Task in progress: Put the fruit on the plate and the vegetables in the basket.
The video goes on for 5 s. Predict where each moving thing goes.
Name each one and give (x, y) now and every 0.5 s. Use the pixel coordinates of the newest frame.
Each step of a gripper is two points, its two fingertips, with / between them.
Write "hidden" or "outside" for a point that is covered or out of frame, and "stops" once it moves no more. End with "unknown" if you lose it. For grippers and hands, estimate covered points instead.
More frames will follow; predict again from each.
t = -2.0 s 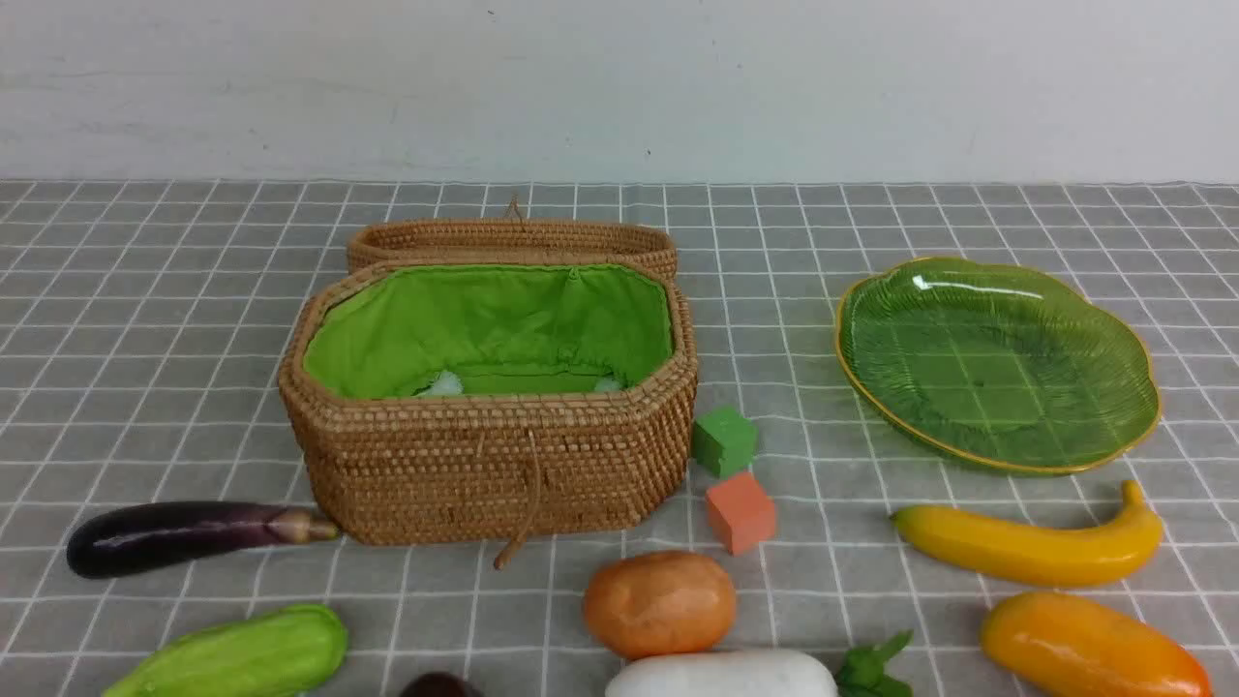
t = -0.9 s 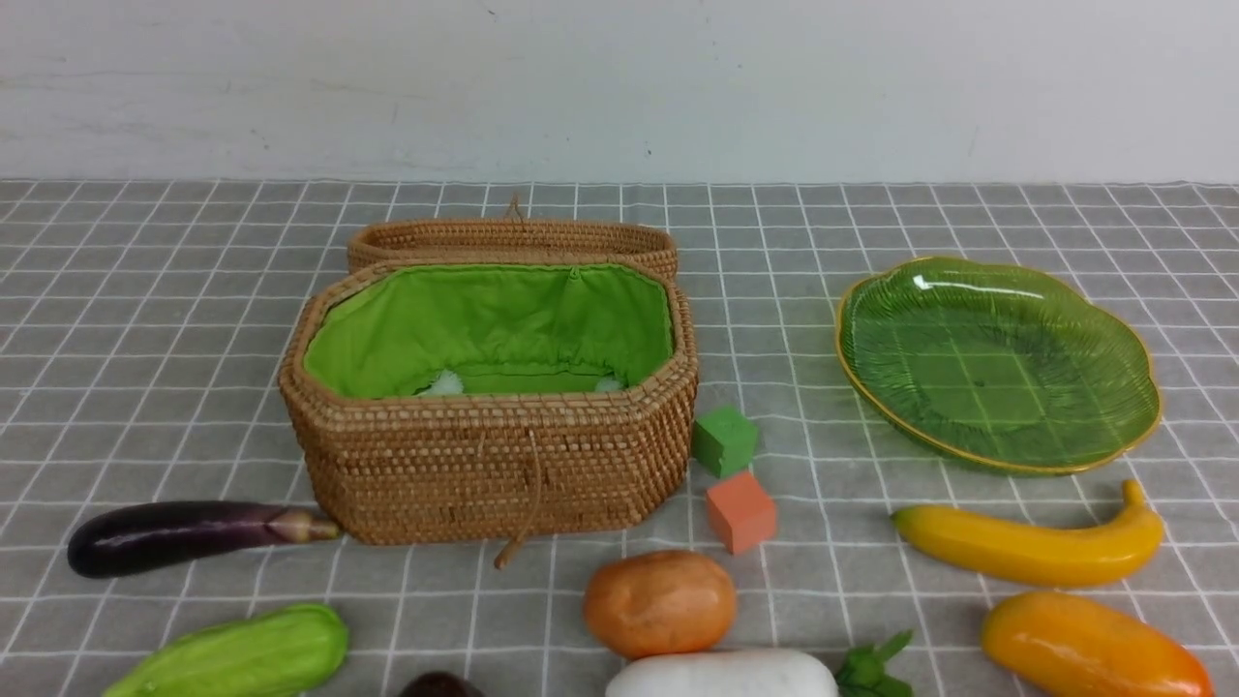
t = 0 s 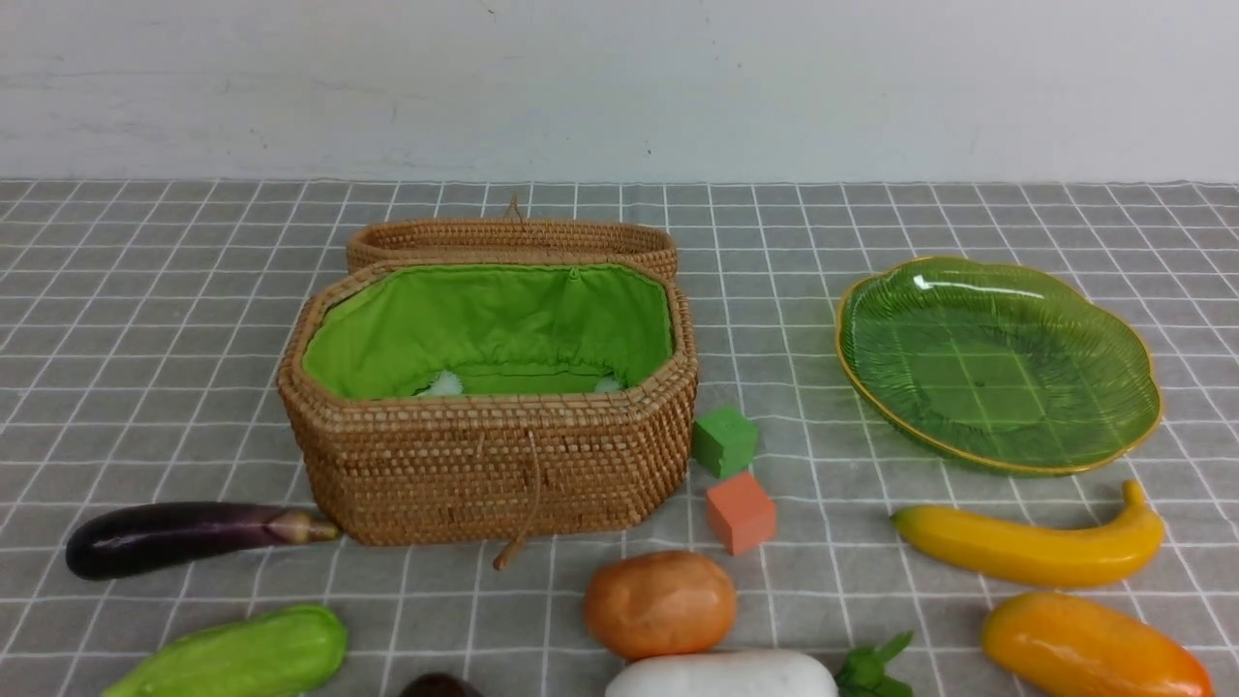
green gourd: (228, 658) (228, 658) (228, 657) (227, 640) (256, 493) (396, 267) (499, 393) stops
purple eggplant: (194, 536) (194, 536) (194, 536) (194, 536) (194, 536) (194, 536) (194, 536) (194, 536) (194, 536) (175, 542) (189, 419)
robot's left gripper: outside outside/(36, 507) (145, 586)/(218, 621) (219, 644)/outside (216, 525)/(255, 572) (380, 195)/(438, 209) (417, 257)/(499, 281) (112, 344)/(166, 409) (132, 469)/(179, 513) (149, 520)/(182, 556) (59, 427)/(96, 462)

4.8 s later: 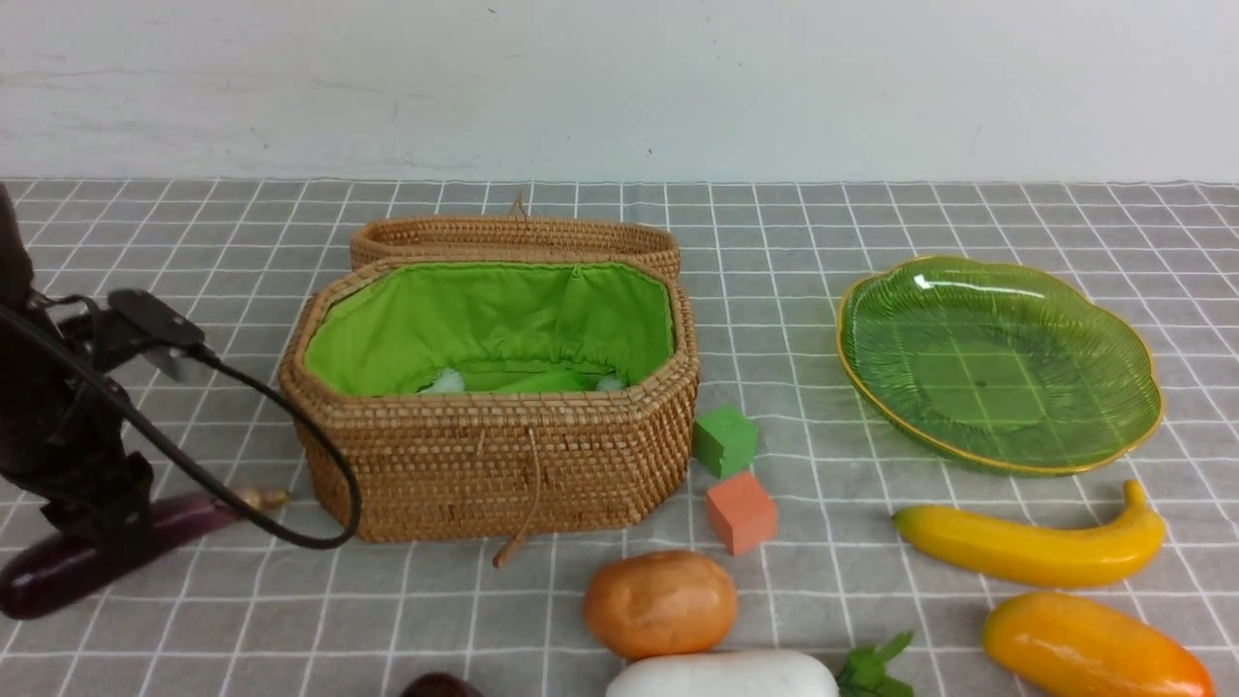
purple eggplant: (132, 546) (275, 228) (381, 174) (461, 296) (509, 370) stops
dark purple mangosteen: (439, 695) (439, 695) (439, 695) (439, 695) hidden hidden hidden hidden (465, 695) hidden hidden
robot's left gripper: (104, 520)/(134, 551) (164, 176)/(215, 197) (431, 132)/(501, 169) (523, 298)/(584, 333) (399, 673)/outside (376, 683)/outside (409, 690)/outside outside outside (449, 676)/(459, 683) outside

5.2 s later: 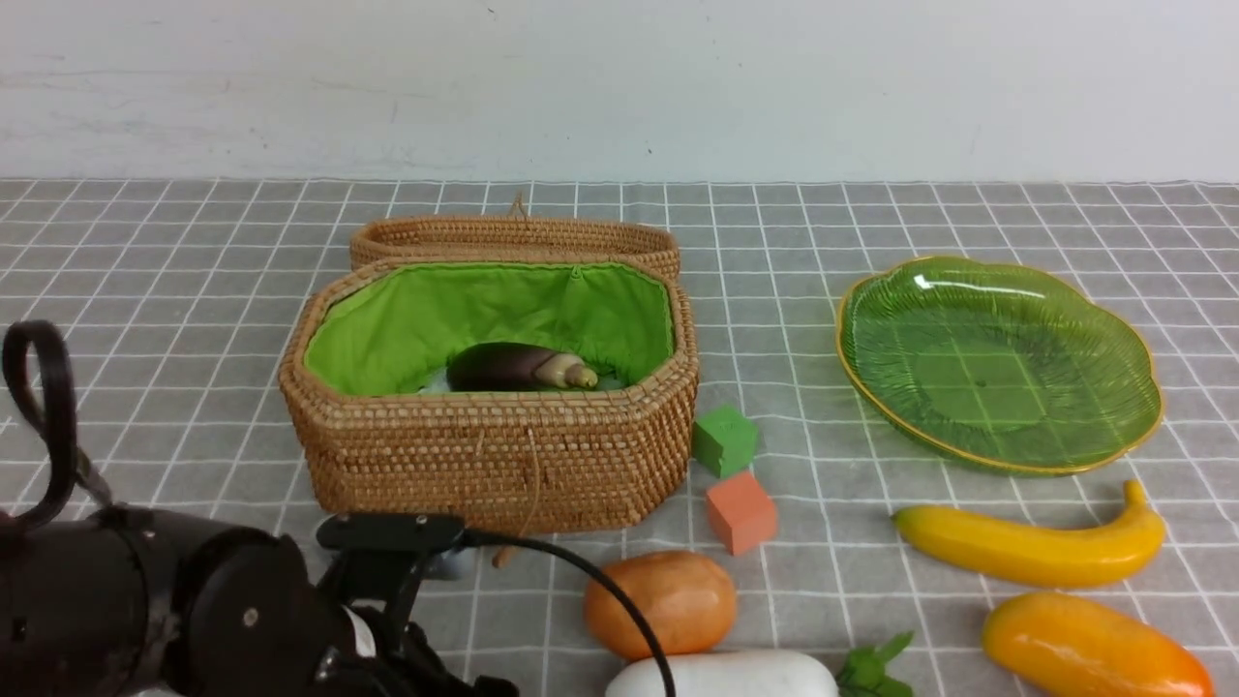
dark purple mangosteen: hidden (496, 604) (798, 213) (901, 312) (960, 383) (951, 372) (986, 384) (1000, 401) stops
robot's left gripper: outside (456, 599)/(549, 634) (769, 204)/(856, 223) (938, 321)/(1016, 346) (925, 361)/(1005, 388) (919, 348)/(998, 378) (910, 336)/(990, 381) (893, 283)/(963, 341) (665, 297)/(719, 351) (754, 580)/(787, 655) (789, 630)/outside

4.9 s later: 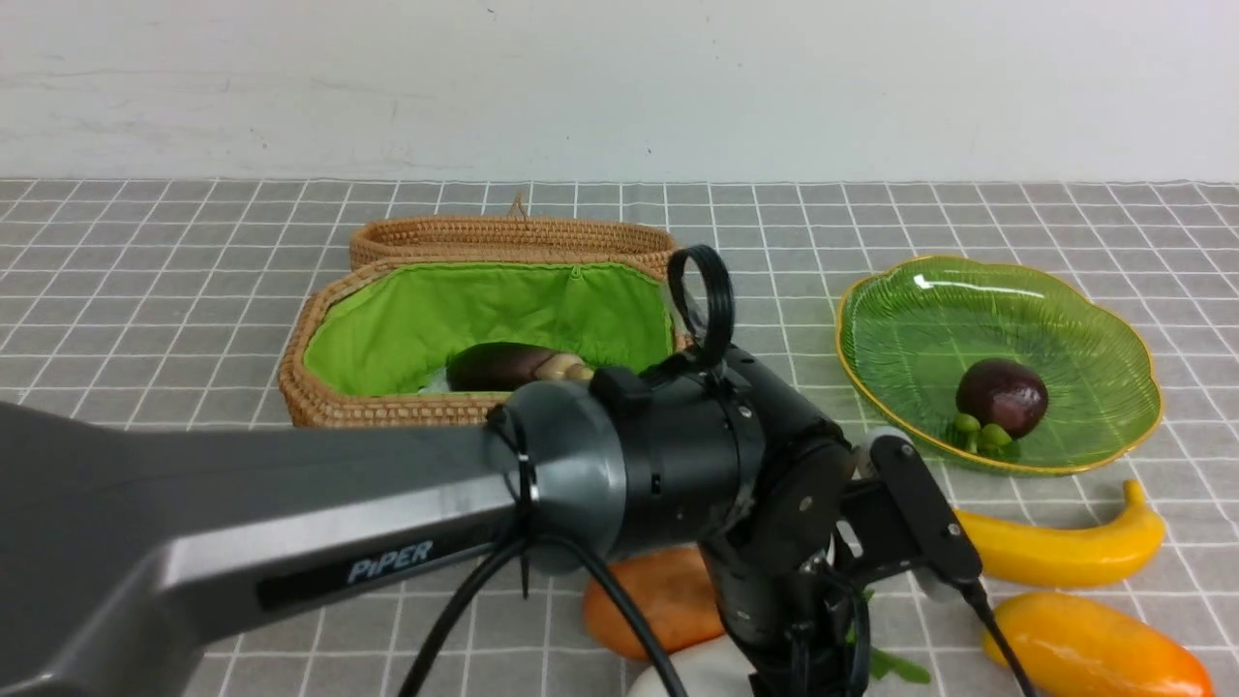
purple eggplant: (509, 370) (509, 370) (509, 370) (509, 370) (509, 370) hidden (509, 370) (520, 365) (538, 366) hidden hidden
white radish with leaves: (755, 678) (755, 680) (763, 676) (755, 670) (790, 687) (778, 558) (523, 186) (463, 318) (445, 345) stops
brown potato: (660, 604) (660, 604) (660, 604) (660, 604) (660, 604) (660, 604) (660, 604) (660, 604) (660, 604) (648, 566) (589, 378)
robot's left gripper: (781, 627)/outside (789, 648)/outside (800, 637)/(823, 685) (729, 616)/outside outside (742, 576)/(800, 662) (499, 195)/(568, 239) (466, 262)/(539, 321) (518, 337)/(598, 396) (652, 541)/(701, 627) (632, 557)/(670, 641)

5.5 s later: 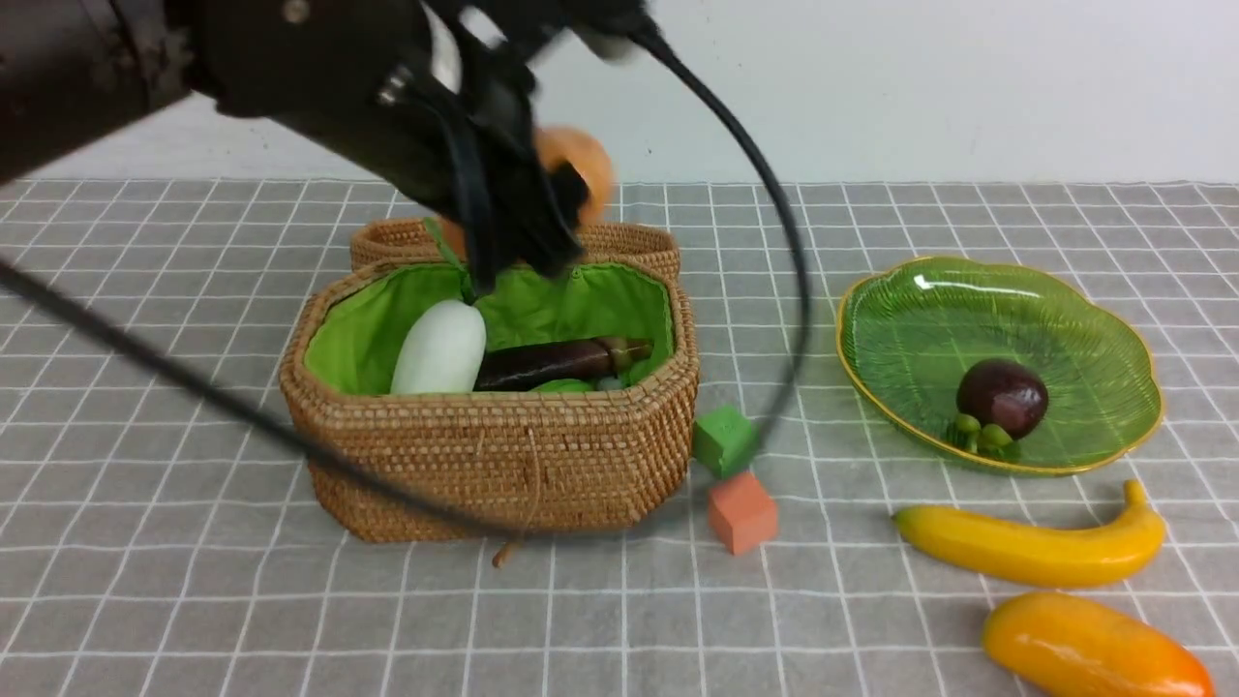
brown potato: (530, 190) (532, 322) (556, 352) (588, 348) (606, 348) stops
robot's left gripper: (504, 165)/(568, 245) (494, 313)/(562, 355) (427, 239)/(508, 288) (182, 228)/(183, 229) outside (12, 553)/(12, 553) outside outside outside outside outside

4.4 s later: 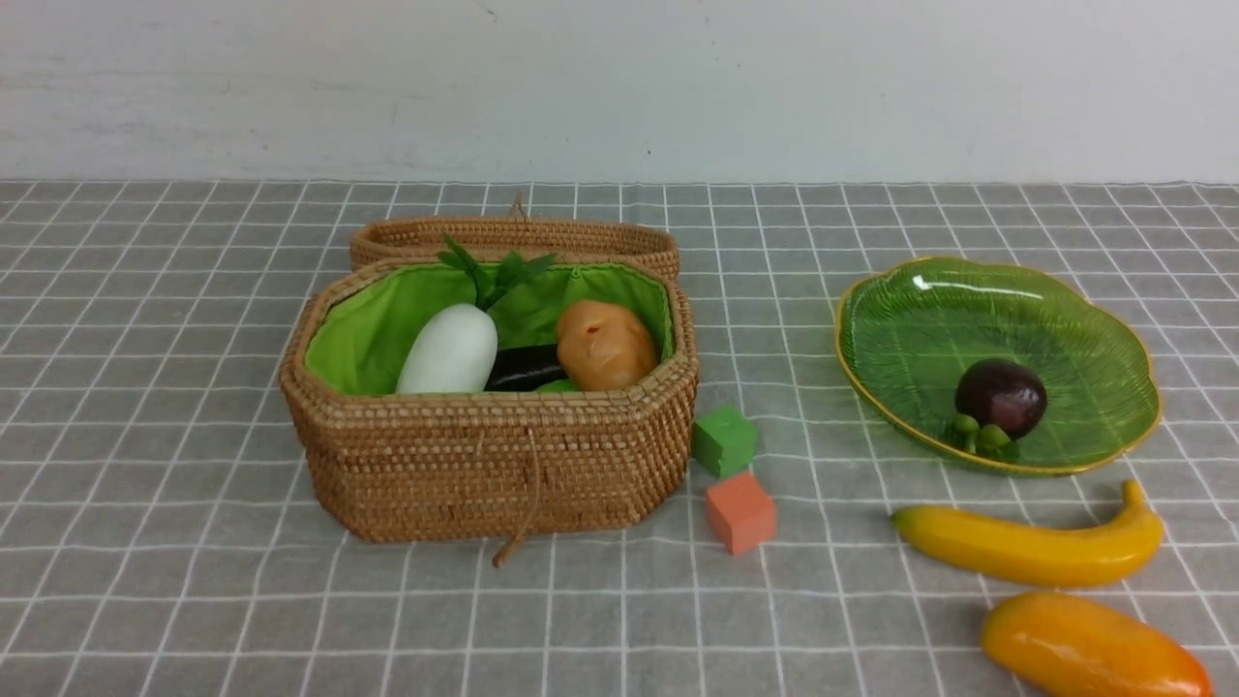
orange mango: (1094, 651) (1094, 651) (1094, 651) (1094, 651) (1094, 651) (1095, 613) (1103, 423) (1111, 234) (1093, 331) (1086, 370) (1078, 366)
robot's right gripper: outside outside outside outside outside (1059, 613)/(1161, 582) (1022, 676)/(1098, 645) (1054, 219)/(1137, 216) (1044, 323)/(1133, 334) (1038, 441)/(1084, 389) (1011, 586)/(1028, 542)

